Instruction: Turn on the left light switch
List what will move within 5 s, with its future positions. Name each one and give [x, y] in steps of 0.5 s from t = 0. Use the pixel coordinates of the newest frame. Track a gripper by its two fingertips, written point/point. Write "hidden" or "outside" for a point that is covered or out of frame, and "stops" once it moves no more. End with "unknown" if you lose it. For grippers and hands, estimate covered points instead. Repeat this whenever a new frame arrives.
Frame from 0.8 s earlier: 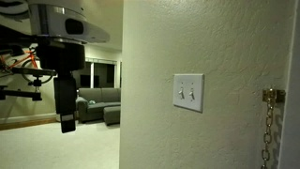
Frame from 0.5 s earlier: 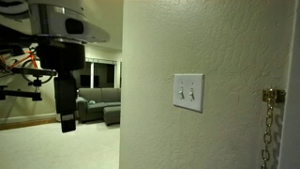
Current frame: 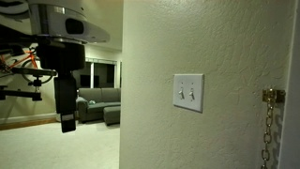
gripper: [70, 131]/[70, 115] [80, 133]/[77, 118] [118, 127]/[106, 117] [130, 122]/[116, 115] [137, 117]/[123, 111] [161, 103]/[144, 100] [175, 101]/[157, 99] [183, 98]/[167, 96] [183, 100]/[175, 99] [181, 97]/[180, 97] [181, 95]/[179, 95]

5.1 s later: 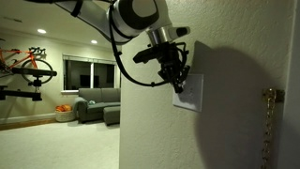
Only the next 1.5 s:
gripper: [181, 93]/[179, 92] [181, 92]/[178, 92] [161, 100]/[150, 99] [148, 115]/[130, 109]

